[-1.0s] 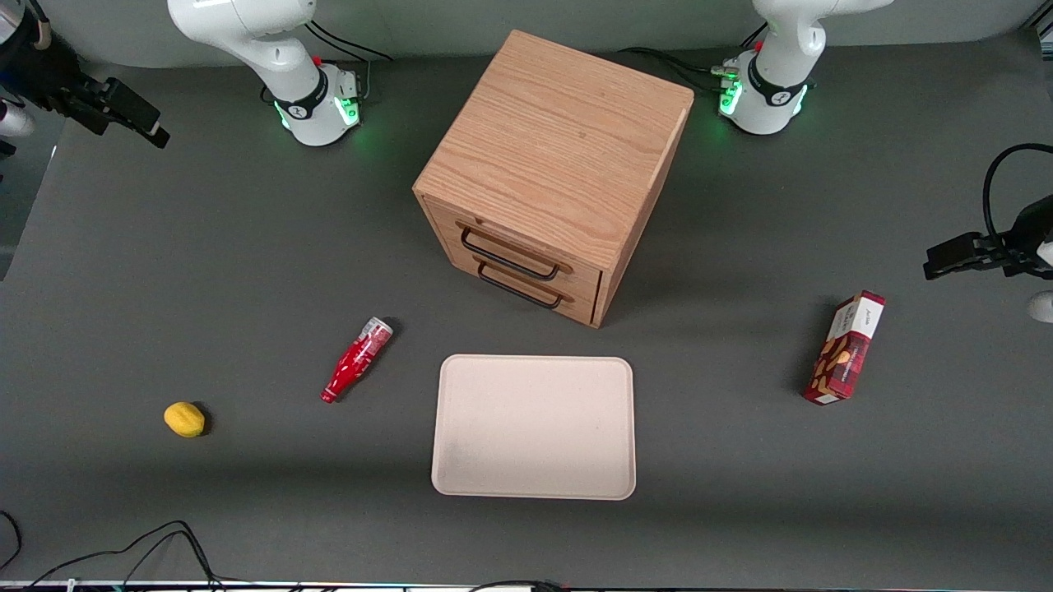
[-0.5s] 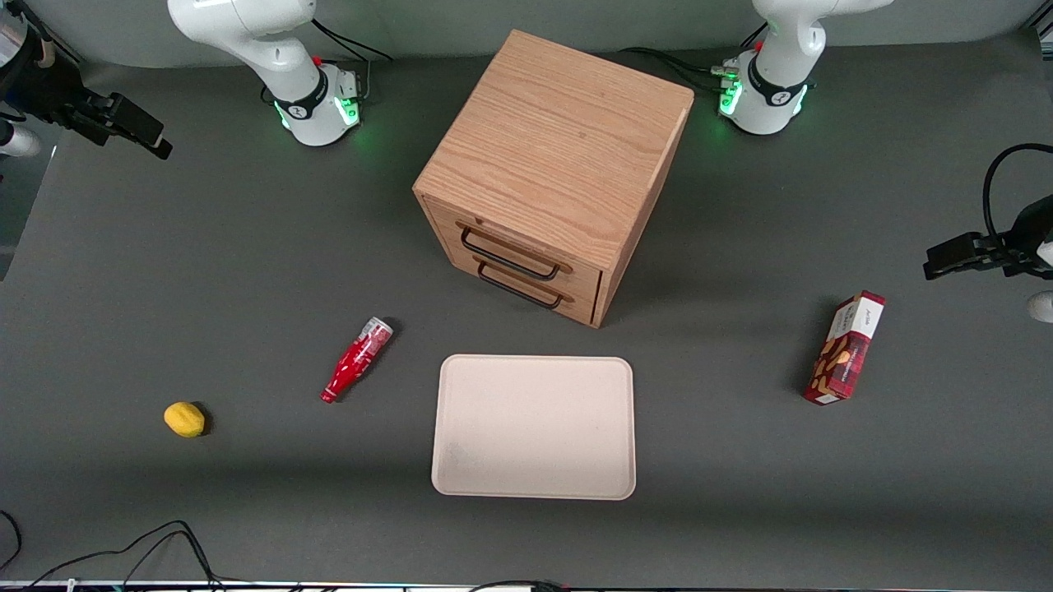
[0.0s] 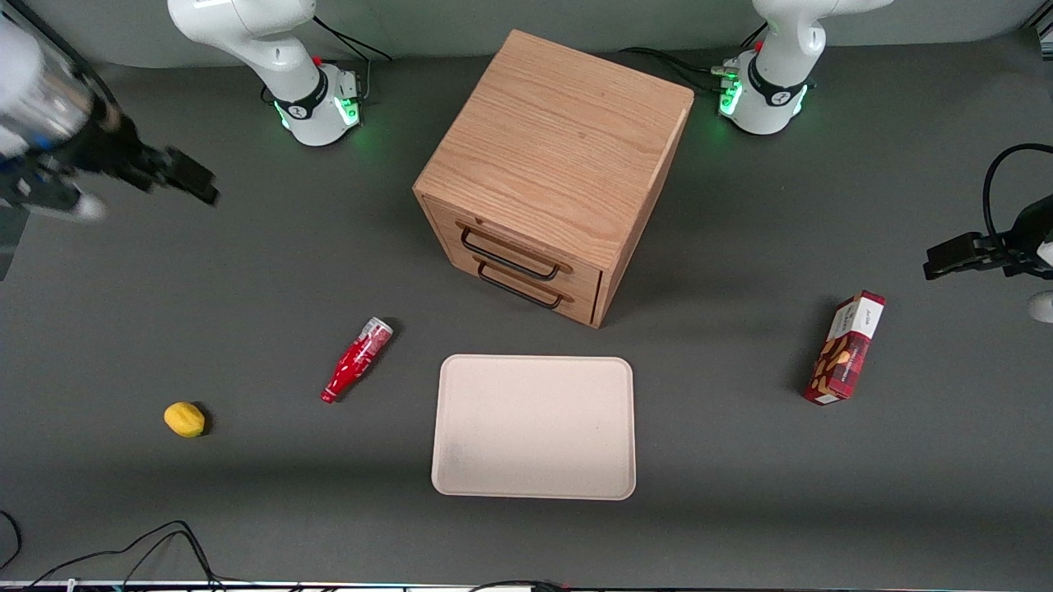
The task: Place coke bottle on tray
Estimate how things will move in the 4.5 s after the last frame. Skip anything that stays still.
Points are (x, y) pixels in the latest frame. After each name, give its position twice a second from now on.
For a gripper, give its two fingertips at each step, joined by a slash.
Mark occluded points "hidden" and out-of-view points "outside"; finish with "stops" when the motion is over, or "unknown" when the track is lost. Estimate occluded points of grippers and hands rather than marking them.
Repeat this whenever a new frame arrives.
red coke bottle: (359, 359) (359, 359) (359, 359) (352, 359) (333, 362) (364, 380) (446, 415) (461, 427) (474, 431) (476, 433)
gripper: (154, 187)/(213, 199) (282, 314)/(327, 334) (333, 347)/(369, 369) (356, 350)/(376, 363) (333, 352)/(357, 364) (358, 358)/(388, 363) (441, 414)/(464, 418) (441, 422)/(473, 427) (434, 421)/(475, 428) (413, 427)/(460, 432)

